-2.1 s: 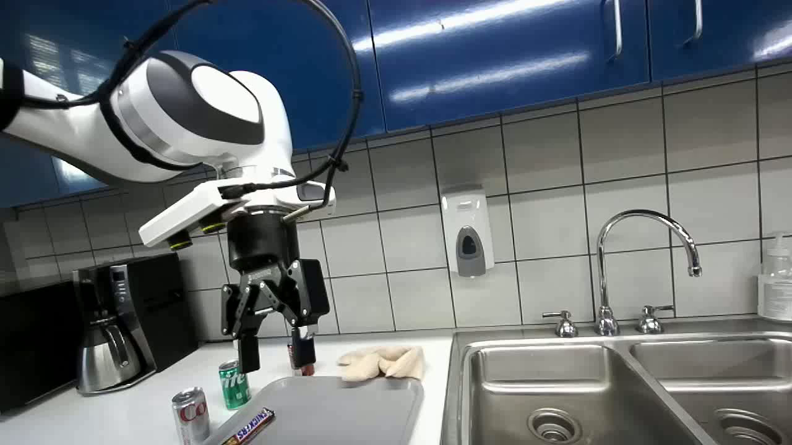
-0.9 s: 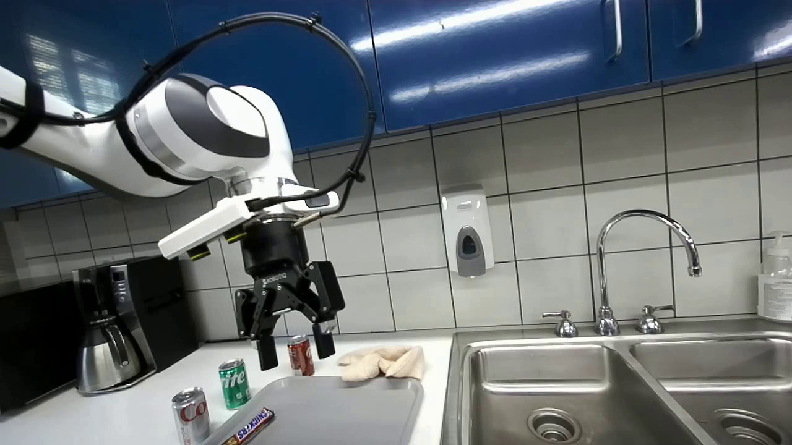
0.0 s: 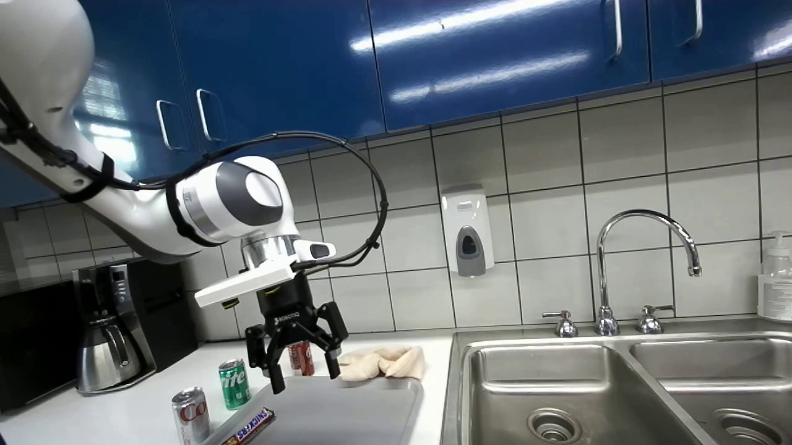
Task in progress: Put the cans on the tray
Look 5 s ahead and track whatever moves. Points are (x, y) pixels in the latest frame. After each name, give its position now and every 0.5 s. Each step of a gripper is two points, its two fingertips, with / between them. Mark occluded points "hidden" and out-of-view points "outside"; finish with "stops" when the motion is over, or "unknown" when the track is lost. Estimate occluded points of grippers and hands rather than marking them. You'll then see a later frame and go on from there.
gripper: (337, 376)/(284, 392) (281, 370)/(232, 384) (238, 366)/(194, 378) (193, 369)/(156, 377) (184, 378)/(152, 385) (185, 389)/(155, 396) (198, 387)/(170, 393) (202, 389)/(174, 395) (201, 401)/(172, 407) (206, 405)/(178, 411) (201, 410)/(179, 414)

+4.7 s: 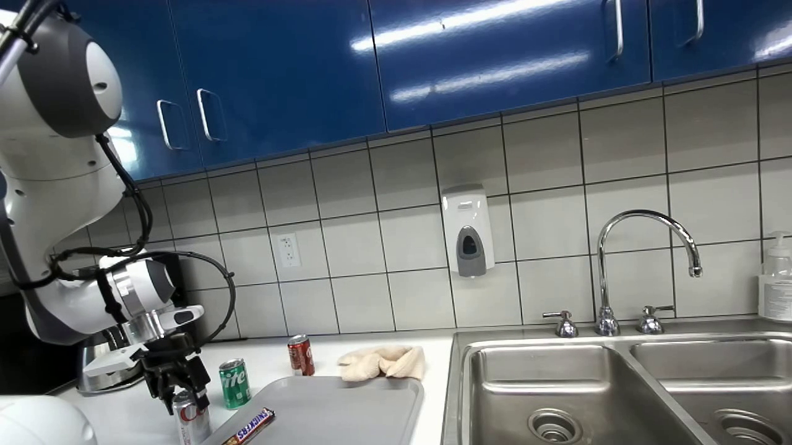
silver Diet Coke can: (192, 418) (191, 418) (185, 411) (195, 397) (217, 379) (247, 377) (275, 393) (288, 407) (292, 417) stops
gripper: (205, 406)/(177, 412) (200, 411)/(179, 415) (194, 409)/(173, 413) (192, 386)/(172, 389) (215, 365)/(195, 370) (259, 364)/(236, 369) (293, 383)/(267, 388) (302, 398)/(275, 402) (306, 409)/(279, 412) (309, 414)/(280, 417) (310, 390)/(269, 397)

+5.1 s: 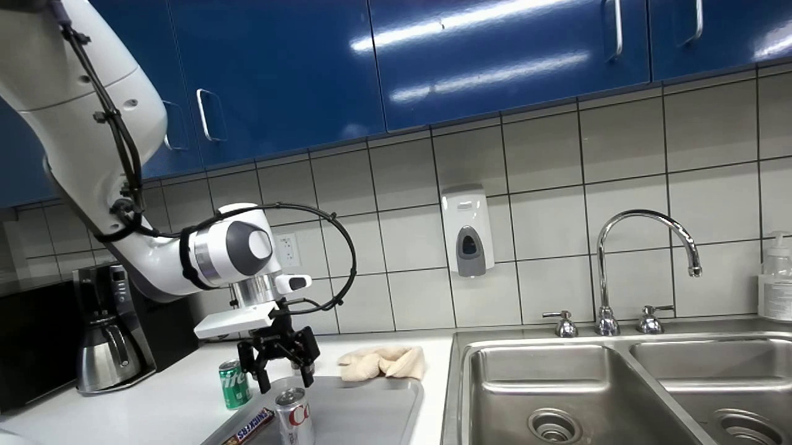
gripper: (309, 386)/(268, 393) (297, 362)/(255, 371) (265, 353)/(225, 360) (245, 356)/(206, 362) (247, 356)/(208, 362) (247, 356)/(208, 362) (248, 347)/(211, 353) (253, 351)/(218, 356) (250, 351)/(217, 358) (252, 362)/(220, 369) (256, 370)/(224, 377)

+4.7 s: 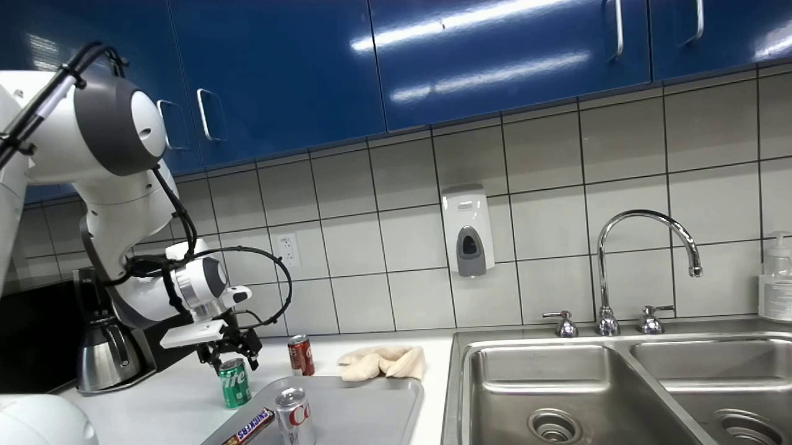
green Sprite can: (235, 384) (235, 384) (235, 384) (235, 384) (235, 384) (236, 377) (243, 357) (266, 352) (275, 359) (277, 369) (278, 377)
gripper: (255, 367)/(223, 374) (256, 371)/(224, 377) (257, 371)/(225, 378) (255, 374)/(223, 381) (251, 378)/(229, 383) (250, 375)/(228, 380) (257, 350)/(236, 355) (282, 343)/(262, 347) (292, 356)/(272, 361) (292, 369)/(272, 373) (295, 376)/(275, 379)

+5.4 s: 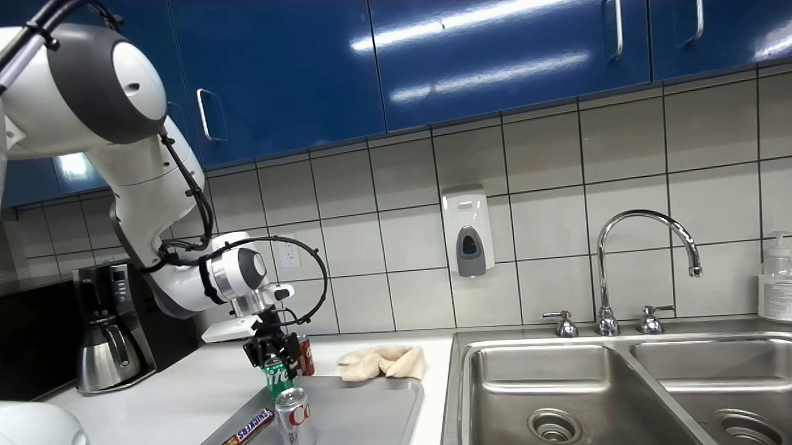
gripper: (294, 377)/(274, 380) (296, 374)/(270, 378) (296, 365)/(267, 368) (299, 348)/(271, 351) (306, 348)/(279, 351) (308, 344)/(282, 346) (311, 344)/(285, 346) (313, 345)/(288, 348) (315, 347)/(290, 350) (314, 352)/(293, 354) (312, 352)/(295, 354)

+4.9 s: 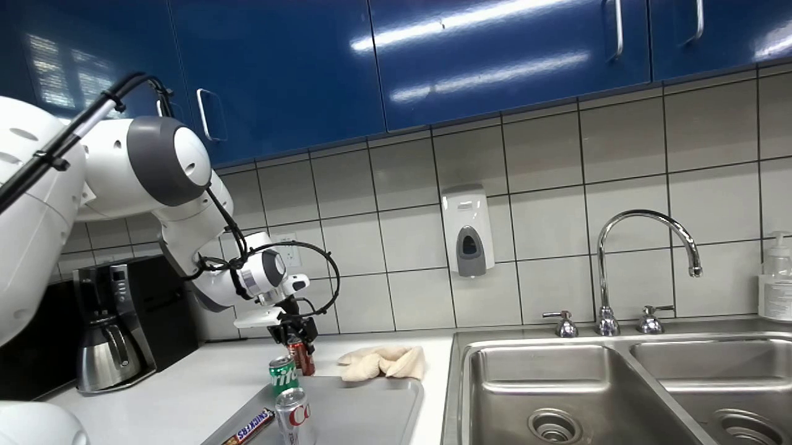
red Coca-Cola can: (301, 356) (297, 344) (304, 326) (313, 319) (333, 313) (354, 330) (349, 347) (350, 363) (352, 377) (354, 387) (355, 391)
gripper: (312, 352)/(295, 354) (308, 342)/(291, 344) (316, 321)/(299, 323) (324, 312)/(306, 315) (345, 307)/(327, 310) (368, 323)/(348, 327) (364, 340)/(341, 345) (364, 355)/(341, 360) (368, 371)/(344, 374) (370, 380)/(346, 383) (370, 384)/(345, 387)

